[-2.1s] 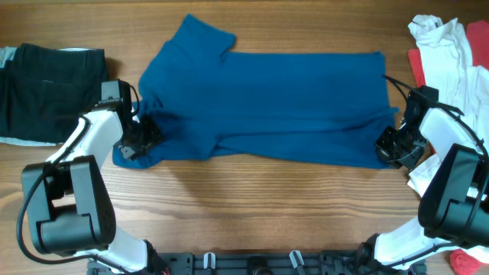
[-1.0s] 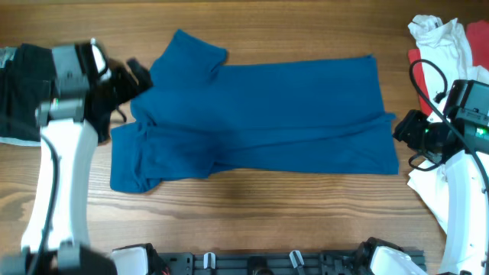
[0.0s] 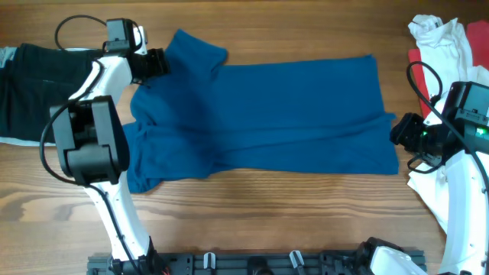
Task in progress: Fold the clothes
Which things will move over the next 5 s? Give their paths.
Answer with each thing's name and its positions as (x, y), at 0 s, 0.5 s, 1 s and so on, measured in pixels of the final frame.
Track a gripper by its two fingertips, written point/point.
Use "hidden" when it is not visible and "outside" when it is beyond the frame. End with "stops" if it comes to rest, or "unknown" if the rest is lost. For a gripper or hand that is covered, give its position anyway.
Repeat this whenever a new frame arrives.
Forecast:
blue polo shirt: (249, 120) (249, 120) (249, 120) (249, 120) (249, 120) (249, 121) (249, 126) (246, 136) (243, 146) stops
robot's left gripper: (148, 70)/(169, 65) (163, 74)/(163, 74) (162, 78)/(162, 78) (162, 79)/(162, 79) (162, 80)/(162, 80) (163, 81)/(163, 81) (152, 86)/(152, 86) (136, 119)/(136, 119) (142, 141)/(142, 141) (136, 156)/(140, 154) (135, 126)/(146, 120)
robot's right gripper: (393, 132)/(414, 145) (397, 134)/(409, 142) (377, 55)/(401, 62) (358, 57)/(379, 62) (363, 56)/(373, 59) (369, 63)/(370, 63) (397, 78)/(397, 78) (394, 119)/(395, 119) (394, 132)/(394, 132) (396, 140)/(400, 141) (393, 135)/(396, 136)

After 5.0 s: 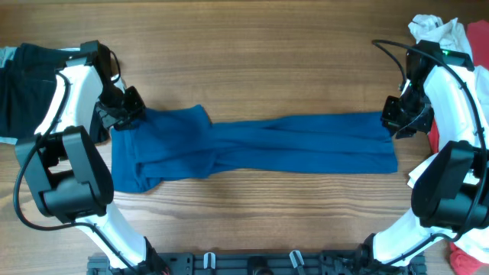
blue polo shirt: (243, 146) (243, 146) (243, 146) (244, 146) (248, 147) (248, 147) (248, 147) (248, 147) (248, 148) (248, 149) (270, 142)
robot's left gripper: (135, 126)/(146, 120) (137, 121)/(147, 115) (144, 129)/(153, 126) (151, 131)/(151, 131) (140, 145)/(140, 145) (126, 165)/(147, 156) (155, 143)/(165, 138) (165, 165)/(177, 159) (164, 166)/(177, 159) (151, 145)/(177, 133) (138, 144)/(166, 130)
robot's right gripper: (393, 135)/(396, 136) (392, 135)/(395, 136) (392, 135)/(395, 136) (392, 136)/(395, 136) (392, 136)/(395, 136) (388, 136)/(399, 139) (389, 129)/(403, 136) (376, 134)/(397, 144) (371, 139)/(386, 146) (382, 145)/(383, 146) (384, 108)/(385, 108)

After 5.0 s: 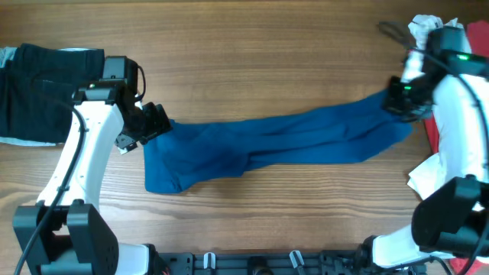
blue polo shirt: (270, 142) (259, 145) (248, 148) (246, 148) (246, 148) (248, 147) (249, 148) (216, 143) (210, 142) (221, 143) (231, 144)
robot's left gripper: (138, 144)/(166, 130) (136, 146)/(166, 131) (135, 148)/(166, 134) (138, 163)/(172, 147) (150, 172)/(178, 158) (171, 161)/(172, 160) (168, 165)/(169, 164) (114, 126)/(115, 125) (204, 126)/(206, 126) (238, 130)/(239, 130) (217, 119)/(218, 119)
robot's right gripper: (384, 108)/(385, 108) (302, 123)/(303, 123) (277, 133)/(292, 131) (300, 125)/(318, 124) (306, 129)/(323, 128) (307, 129)/(324, 128) (340, 117)/(359, 120) (357, 116)/(377, 120) (334, 129)/(351, 131) (335, 129)/(351, 131) (324, 129)/(338, 130)

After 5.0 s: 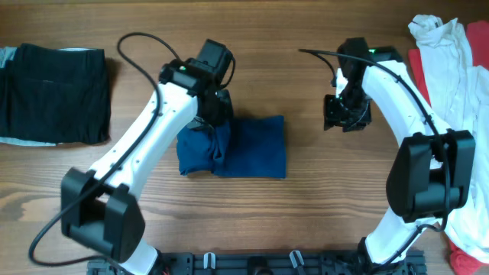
blue polo shirt: (231, 144) (234, 144) (237, 145) (240, 145) (240, 144) (239, 143) (239, 142) (240, 143) (239, 148) (230, 154) (229, 154)
robot's left gripper: (218, 121)/(219, 120) (218, 117)/(219, 116) (241, 117)/(242, 116) (249, 119)/(250, 118) (246, 117)/(267, 113) (187, 100)/(205, 93) (188, 106)/(205, 101) (188, 113)/(207, 108) (187, 154)/(193, 153) (163, 166)/(192, 154) (193, 144)/(200, 142)
robot's right gripper: (326, 129)/(341, 130) (296, 138)/(296, 138) (281, 141)/(281, 141) (281, 142)/(282, 142) (282, 143)/(282, 143) (316, 100)/(316, 100) (269, 143)/(269, 143) (280, 159)/(280, 159) (284, 149)/(285, 149) (311, 121)/(311, 121) (249, 144)/(249, 144)

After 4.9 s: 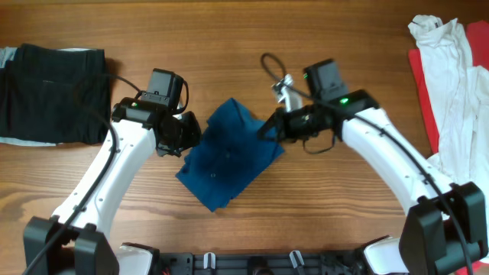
blue polo shirt: (230, 154) (226, 154) (223, 154) (225, 153) (225, 153) (227, 157) (150, 100) (90, 69) (57, 77) (47, 88) (47, 88)
robot's left gripper: (189, 143)/(197, 140) (198, 164)/(208, 162) (198, 167)/(204, 165) (186, 163)/(204, 156) (185, 132)/(215, 124) (222, 137)/(223, 137) (164, 89)/(166, 89) (57, 42)/(59, 41) (27, 62)/(29, 61) outside/(17, 65) (69, 78)/(97, 56)
robot's right gripper: (257, 137)/(257, 137) (236, 173)/(236, 173) (244, 170)/(244, 170) (257, 153)/(257, 153) (257, 153)/(257, 153) (258, 154)/(258, 154) (306, 136)/(307, 136) (315, 149)/(316, 149) (318, 156)/(318, 156) (324, 159)/(324, 159) (313, 151)/(335, 154)

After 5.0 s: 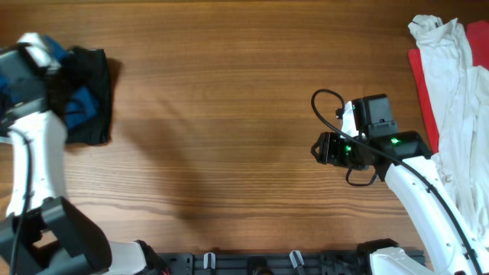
robot's left gripper: (69, 78)/(97, 56) (172, 143)/(199, 134) (132, 144)/(179, 147) (123, 148)/(170, 143) (124, 147)/(171, 142) (124, 148)/(171, 143) (124, 148)/(171, 143) (124, 148)/(171, 143) (124, 148)/(171, 143) (91, 166)/(137, 150) (107, 158)/(145, 146)
robot's right gripper: (313, 151)/(335, 154) (306, 137)/(339, 140) (344, 154)/(382, 158) (358, 153)/(400, 159) (359, 155)/(401, 161) (360, 147)/(404, 146) (348, 137)/(393, 133) (339, 144)/(380, 138) stops

